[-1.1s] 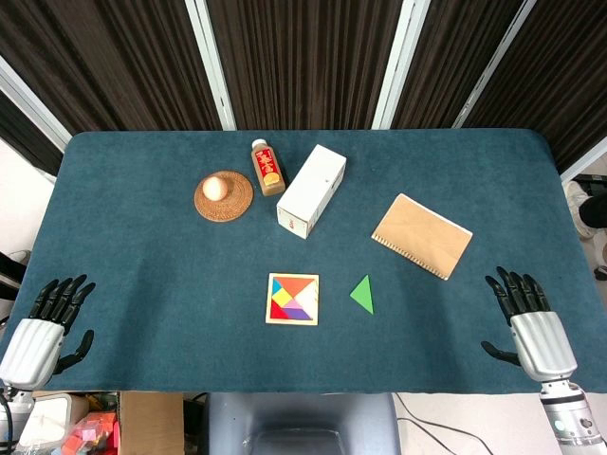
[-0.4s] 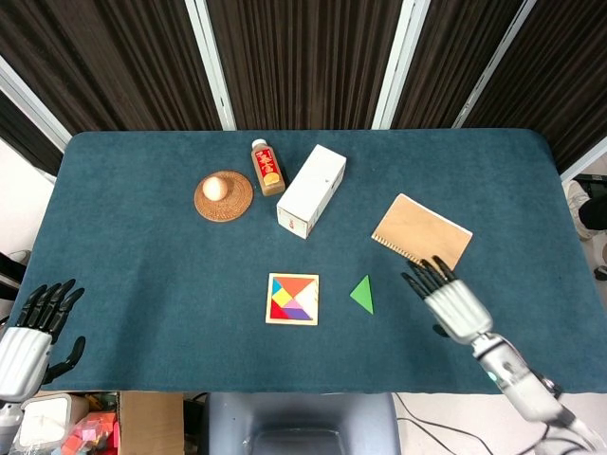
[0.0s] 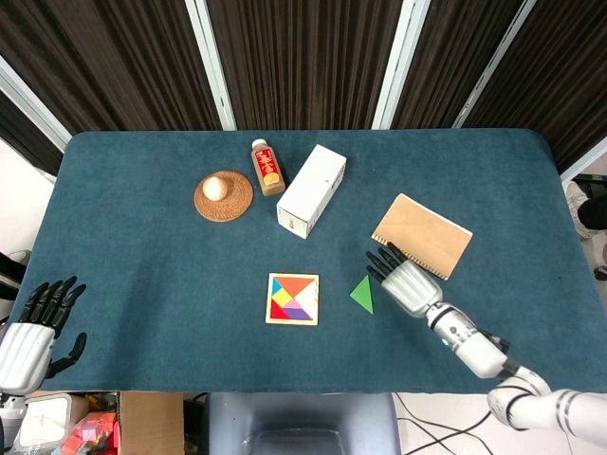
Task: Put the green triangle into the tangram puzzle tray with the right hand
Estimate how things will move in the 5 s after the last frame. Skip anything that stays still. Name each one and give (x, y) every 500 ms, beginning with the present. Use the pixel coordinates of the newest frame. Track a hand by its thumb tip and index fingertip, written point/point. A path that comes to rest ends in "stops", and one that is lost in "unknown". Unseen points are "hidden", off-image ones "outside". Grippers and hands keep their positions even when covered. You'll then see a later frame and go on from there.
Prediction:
green triangle piece: (363, 295) (363, 295) (363, 295) (362, 295) (354, 292) (323, 295) hidden hidden hidden hidden hidden
right robot hand: (389, 296)/(368, 267) (367, 294)/(346, 262) (359, 292)/(338, 259) (356, 291)/(335, 259) (348, 287)/(327, 252) (313, 290)/(290, 252) (305, 293)/(283, 259) (304, 290)/(285, 255) (301, 292)/(281, 259) stops

